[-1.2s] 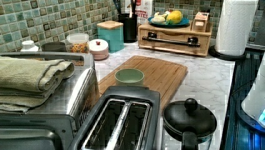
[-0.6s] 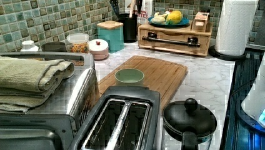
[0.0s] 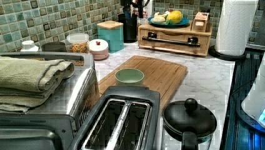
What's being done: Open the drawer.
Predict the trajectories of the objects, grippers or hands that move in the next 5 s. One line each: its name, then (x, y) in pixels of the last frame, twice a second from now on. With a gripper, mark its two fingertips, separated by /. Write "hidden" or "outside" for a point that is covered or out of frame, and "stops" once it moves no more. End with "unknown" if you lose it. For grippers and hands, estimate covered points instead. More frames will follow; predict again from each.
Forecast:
wooden drawer with black bar handle: (175, 38) (175, 38) (175, 38) (175, 38) (175, 38) (175, 38) (175, 38) (175, 39) (175, 39) (173, 41) (171, 44)
black robot gripper: (129, 18)/(136, 11) (148, 23)/(153, 15) (159, 27)/(164, 19) (159, 31)/(164, 22) (161, 35)/(165, 27) (162, 42)/(166, 33) (163, 48)/(167, 38) (165, 52)/(169, 42) (167, 56)/(170, 45) (165, 61)/(169, 50) (160, 67)/(165, 55)

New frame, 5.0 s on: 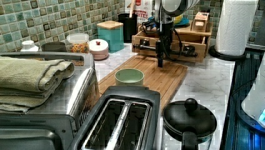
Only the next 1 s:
wooden drawer with black bar handle: (171, 44) (166, 50) (166, 50)
black robot gripper: (160, 67)/(165, 55) (155, 75)/(160, 63) (154, 75)/(160, 62)

